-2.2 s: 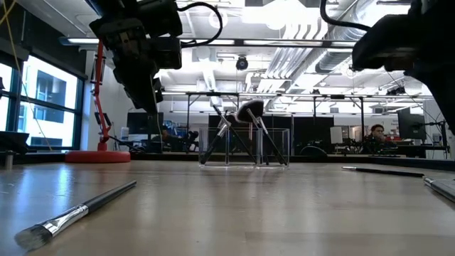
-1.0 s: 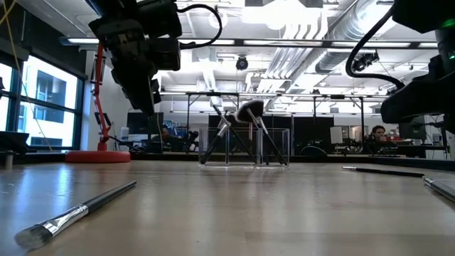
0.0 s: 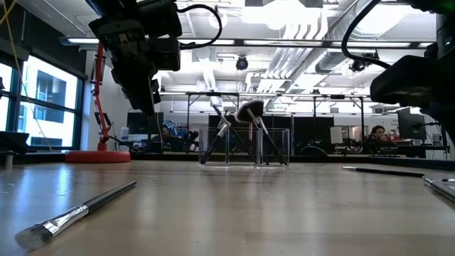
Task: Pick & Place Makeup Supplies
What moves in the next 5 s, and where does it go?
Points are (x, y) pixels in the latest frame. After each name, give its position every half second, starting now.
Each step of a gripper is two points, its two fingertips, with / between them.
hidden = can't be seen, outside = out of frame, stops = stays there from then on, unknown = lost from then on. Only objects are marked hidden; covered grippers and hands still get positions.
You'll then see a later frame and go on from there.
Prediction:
thin black makeup brush: (454, 181) hidden hidden hidden hidden hidden hidden (403, 177) stops
robot's left gripper: (151, 114)/(151, 113) (151, 114)/(151, 113) (152, 113)/(152, 113) (157, 111)/(157, 111) (163, 108)/(163, 108) (164, 108)/(164, 108) (167, 106)/(168, 106) (174, 103)/(174, 102) (176, 105)/(176, 104) (189, 101)/(189, 100) (190, 100)/(191, 100)
robot's right gripper: outside outside outside outside outside outside (416, 174)/(417, 174) (352, 158)/(352, 158) (328, 137)/(328, 137) (363, 132)/(367, 137) (372, 146)/(370, 148)

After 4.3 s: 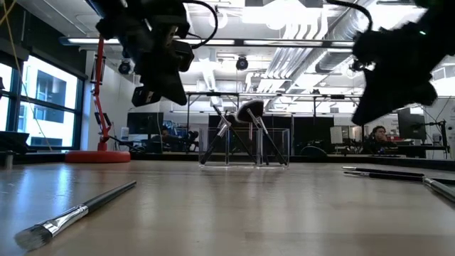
thin black makeup brush: (400, 177) (400, 177) (400, 177) (400, 177) (400, 177) (398, 177) (393, 176) (387, 176) (382, 175) stops
robot's left gripper: (184, 103)/(184, 103) (191, 100)/(191, 100) (190, 101)/(191, 100) (191, 101)/(191, 101) (191, 101)/(191, 101) (191, 102)/(191, 101) (191, 102)/(191, 102) (191, 102)/(192, 102) (193, 101)/(193, 101) (211, 91)/(211, 90) (214, 90)/(214, 89)
robot's right gripper: (353, 121)/(356, 123) (371, 144)/(370, 148) (376, 148)/(374, 150) (373, 146)/(371, 146) (381, 159)/(380, 158) (377, 182)/(375, 176) (371, 182)/(371, 181) (357, 149)/(357, 149) (354, 143)/(354, 143) (370, 164)/(368, 164) (376, 166)/(371, 163)

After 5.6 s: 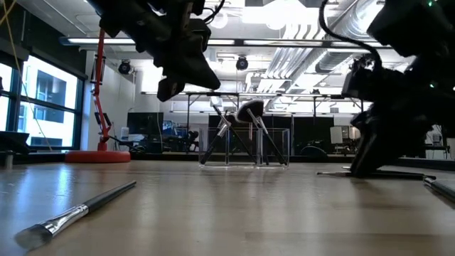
thin black makeup brush: (377, 176) (336, 175) (302, 175) (291, 174) (285, 174) (285, 174) (282, 173) (286, 173) (301, 174) stops
robot's left gripper: (218, 87)/(218, 86) (234, 74)/(234, 73) (237, 123)/(238, 117) (228, 161)/(230, 160) (227, 173)/(228, 174) (235, 169)/(236, 169) (246, 173)/(248, 175) (247, 179)/(249, 180) (244, 183)/(244, 183) (242, 177)/(242, 177) (241, 177)/(241, 177)
robot's right gripper: (357, 173)/(353, 172) (330, 176)/(330, 176) (280, 173)/(280, 173) (268, 167)/(268, 167) (270, 168)/(270, 168) (266, 165)/(266, 165) (263, 162)/(263, 162) (268, 166)/(268, 166) (274, 148)/(274, 148) (291, 120)/(291, 120) (303, 167)/(302, 169)

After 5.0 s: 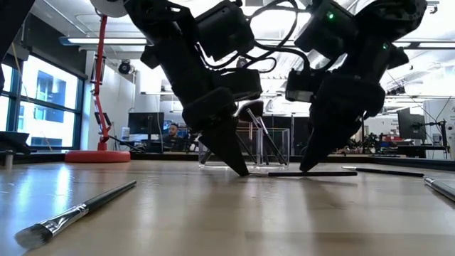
thin black makeup brush: (299, 174) (297, 174) (297, 174) (297, 174) (310, 173) (303, 146) (289, 112) (235, 91) (233, 111) (235, 131) (240, 138)
robot's left gripper: (241, 177)/(241, 177) (242, 176)/(242, 176) (244, 175)/(244, 175) (246, 173)/(246, 173) (256, 154)/(258, 154) (232, 125)/(234, 124) (186, 124)/(188, 121) (178, 112)/(179, 111) (170, 119)/(169, 117) stops
robot's right gripper: (303, 167)/(302, 169) (310, 176)/(304, 172) (306, 184)/(305, 184) (306, 182)/(306, 182) (316, 174)/(315, 174) (321, 157)/(321, 157) (288, 112)/(288, 112) (231, 86)/(231, 86) (230, 110)/(230, 110) (230, 115)/(231, 116) (228, 110)/(232, 112)

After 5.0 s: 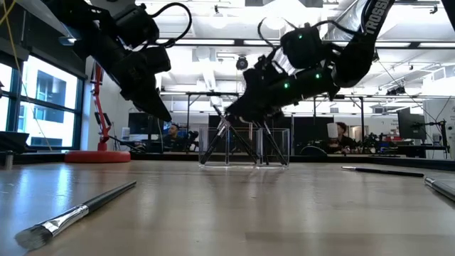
flat gray-bristled makeup brush: (77, 213) (77, 213) (77, 213) (77, 213) (77, 213) (77, 213) (77, 213) (74, 201) (84, 189) (148, 184) (211, 179)
robot's left gripper: (170, 119)/(170, 117) (173, 117)/(172, 115) (182, 94)/(183, 91) (164, 82)/(170, 77) (135, 91)/(138, 89) (122, 133)/(158, 114) (81, 196)/(131, 182) (78, 216)/(92, 215) (116, 204)/(116, 204) (220, 152)/(220, 152) (225, 138)/(225, 138)
robot's right gripper: (228, 110)/(232, 112) (243, 73)/(247, 77) (291, 98)/(292, 100) (311, 105)/(311, 105) stops

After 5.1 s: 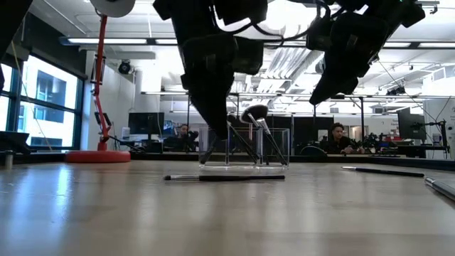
flat gray-bristled makeup brush: (224, 178) (223, 178) (223, 178) (224, 178) (228, 179) (232, 179) (238, 172) (244, 164) (249, 159) (250, 159) (256, 163)
robot's left gripper: (223, 138)/(223, 138) (206, 134)/(208, 131) (180, 157)/(183, 160) (167, 185)/(167, 186) (163, 187)/(163, 187) (174, 181)/(174, 181) (179, 178)/(179, 178) (198, 160)/(198, 160) (199, 160)/(199, 160) (200, 159)/(200, 159) (200, 156)/(201, 159)
robot's right gripper: (311, 102)/(311, 102) (313, 102)/(313, 102) (313, 102)/(313, 102) (316, 95)/(316, 96) (308, 148)/(303, 149) (289, 151)/(278, 151) (274, 154)/(264, 153) (277, 158)/(267, 157) (285, 165)/(278, 164) (283, 166)/(282, 166) (285, 168)/(285, 168)

